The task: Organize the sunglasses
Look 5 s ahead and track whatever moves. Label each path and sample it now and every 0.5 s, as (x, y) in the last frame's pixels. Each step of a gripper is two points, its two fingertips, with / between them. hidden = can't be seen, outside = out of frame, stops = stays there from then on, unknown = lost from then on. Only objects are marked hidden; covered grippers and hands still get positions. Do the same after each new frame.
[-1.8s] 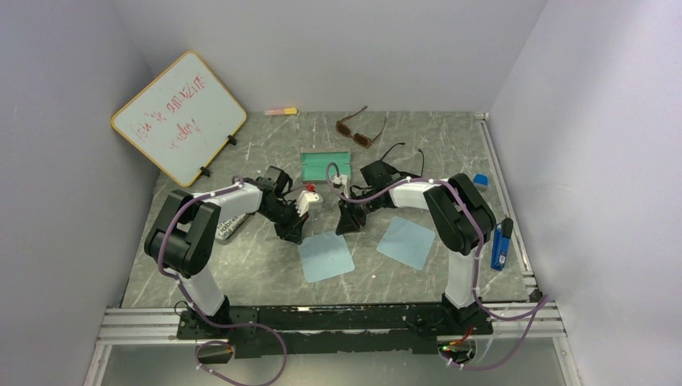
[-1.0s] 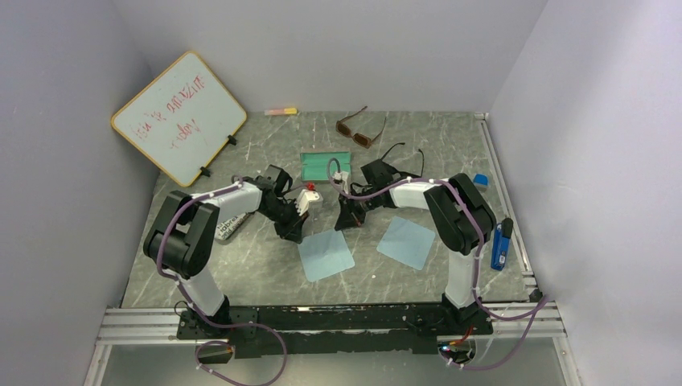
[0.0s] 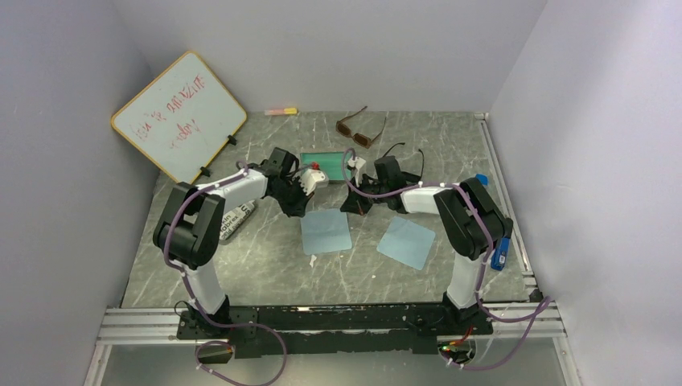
robot's left gripper: (304, 215)/(304, 215) (304, 209)/(304, 209) (304, 211)/(304, 211) (305, 217)/(305, 217) (306, 218)/(306, 218) (306, 219)/(306, 219) (305, 223)/(305, 224) (306, 225)/(306, 225) (305, 227)/(305, 227) stops
robot's right gripper: (341, 209)/(341, 208) (341, 204)/(342, 204) (344, 209)/(344, 209) (346, 212)/(346, 212) (346, 217)/(346, 217) (346, 220)/(346, 220) (346, 222)/(346, 222) (347, 223)/(347, 223) stops

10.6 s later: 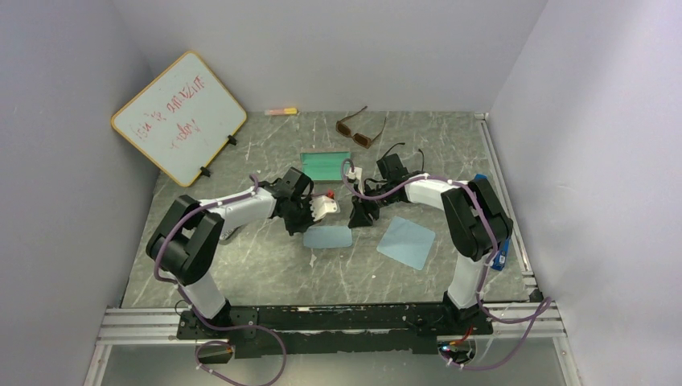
light blue cleaning cloth: (327, 237) (327, 237) (327, 237) (327, 237) (327, 237) (327, 237) (327, 237) (327, 237) (326, 226) (327, 212) (327, 199)
robot's left gripper: (305, 231)/(305, 231) (301, 224)/(304, 238) (302, 213)/(306, 227) (304, 223)/(307, 233) (305, 225)/(307, 232) (305, 227)/(307, 234) (306, 229)/(307, 233) (307, 230)/(307, 230) (308, 218)/(308, 218) (308, 205)/(308, 206) (309, 191)/(309, 191)
robot's right gripper: (349, 226)/(350, 218) (349, 227)/(351, 219) (347, 225)/(350, 218) (346, 225)/(349, 218) (345, 226)/(347, 220) (346, 227)/(347, 224) (346, 227)/(347, 227) (346, 227)/(346, 226) (347, 217)/(347, 217) (345, 195)/(345, 195) (346, 190)/(346, 190)

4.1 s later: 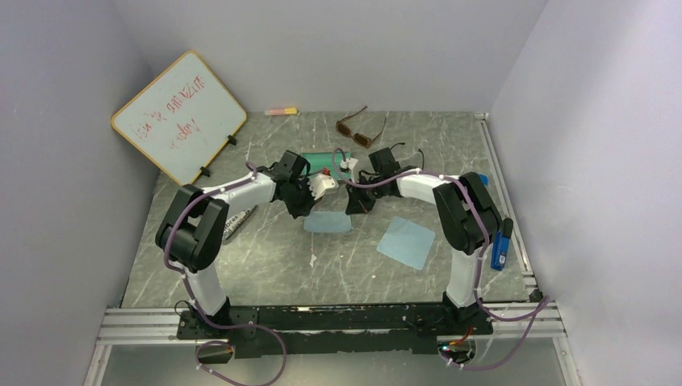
light blue cleaning cloth: (327, 222) (327, 209) (327, 195) (325, 186) (325, 182) (326, 179) (326, 177) stops
robot's left gripper: (308, 214)/(308, 214) (309, 201)/(309, 201) (309, 188)/(309, 188) (308, 178)/(308, 178) (308, 175)/(308, 175) (308, 172)/(308, 172) stops
robot's right gripper: (347, 212)/(347, 212) (345, 193)/(345, 192) (346, 188)/(346, 188) (344, 179)/(345, 179) (346, 173)/(346, 173) (345, 170)/(346, 170) stops

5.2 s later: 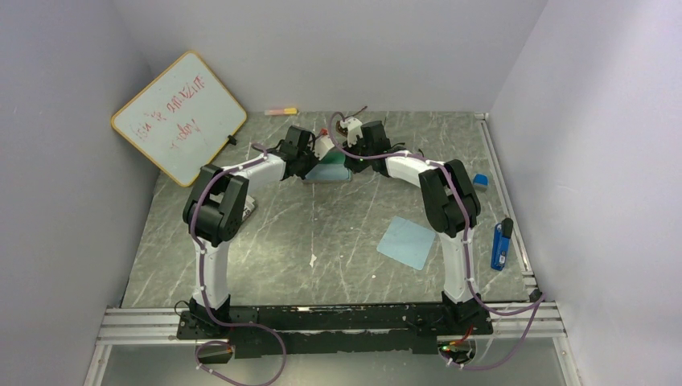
robot's left gripper: (306, 167)/(306, 167) (306, 166)/(306, 166) (306, 166)/(307, 166) (305, 165)/(307, 167) (303, 164)/(306, 168) (294, 162)/(304, 173) (271, 158)/(292, 178) (259, 171)/(281, 191) (251, 174)/(274, 192) (253, 175)/(276, 192) (254, 167)/(277, 185)
robot's right gripper: (346, 165)/(346, 165) (346, 165)/(346, 165) (345, 163)/(345, 163) (343, 164)/(346, 162) (343, 165)/(348, 162) (342, 167)/(356, 158) (376, 162)/(394, 147) (405, 175)/(420, 159) (406, 181)/(413, 173) (408, 175)/(408, 174) (405, 169)/(405, 169)

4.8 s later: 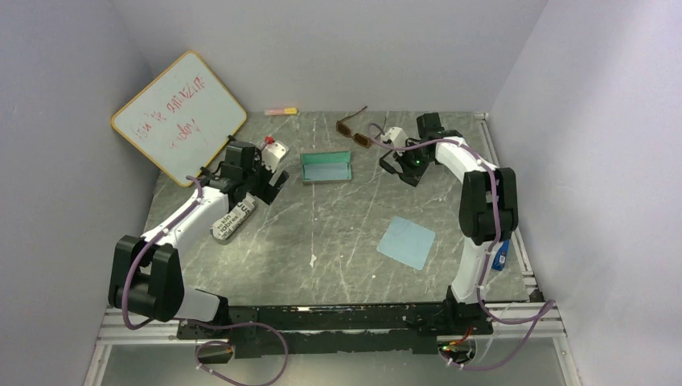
black sunglasses: (402, 168) (375, 176) (348, 184) (341, 193) (338, 203) (337, 209) (336, 212) (334, 220) (332, 229) (335, 224) (336, 222)
robot's left gripper: (253, 172)/(276, 190) (260, 144)/(283, 163) (292, 134)/(313, 159) (310, 147)/(325, 176) (324, 158)/(335, 189) (336, 172)/(344, 204) (332, 167)/(342, 198) (316, 120)/(337, 146) (325, 143)/(342, 168) (329, 158)/(343, 184) (328, 159)/(342, 184)
robot's right gripper: (406, 175)/(406, 175) (387, 169)/(388, 169) (358, 196)/(358, 196) (358, 205)/(358, 204) (355, 212)/(355, 212) (355, 216)/(355, 216) (354, 218)/(354, 218) (350, 231)/(350, 231) (347, 236)/(346, 236) (348, 230)/(348, 230) (349, 225)/(349, 225)

